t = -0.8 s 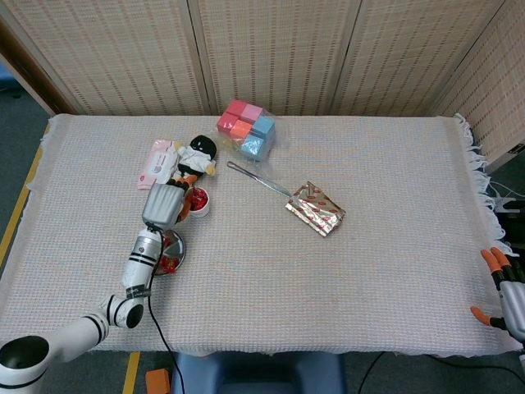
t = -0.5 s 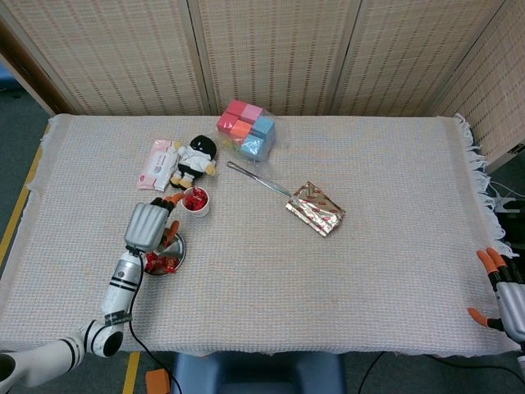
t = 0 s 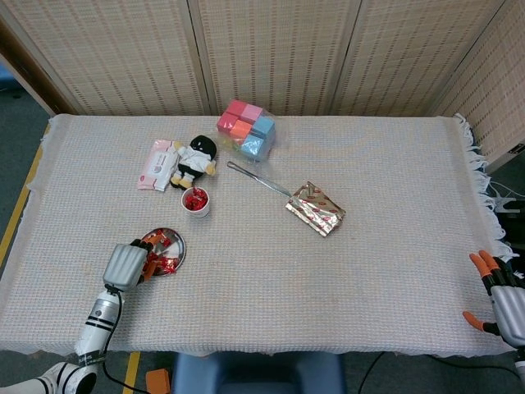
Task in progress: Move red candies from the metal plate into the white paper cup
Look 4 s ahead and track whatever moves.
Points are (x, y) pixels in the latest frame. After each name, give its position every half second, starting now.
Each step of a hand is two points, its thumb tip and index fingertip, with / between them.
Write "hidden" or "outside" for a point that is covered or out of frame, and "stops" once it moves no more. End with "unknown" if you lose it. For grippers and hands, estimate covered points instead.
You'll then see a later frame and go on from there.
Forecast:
red wrapped candy: (151, 260) hidden hidden hidden hidden hidden hidden hidden (193, 202)
left robot hand: (154, 263)/(161, 237) (150, 256)/(153, 244) (152, 254)/(151, 246) (155, 249)/(153, 240) (168, 227)/(168, 217) (189, 200)/(189, 190) (205, 195)/(206, 182) (191, 212)/(195, 189) (139, 274)/(139, 234)
right robot hand: (464, 313)/(472, 255) (464, 314)/(471, 256) (464, 313)/(472, 256) (465, 313)/(472, 255) (465, 312)/(472, 254) (470, 308)/(480, 251) (471, 306)/(482, 250) (470, 307)/(480, 250) (459, 308)/(468, 250)

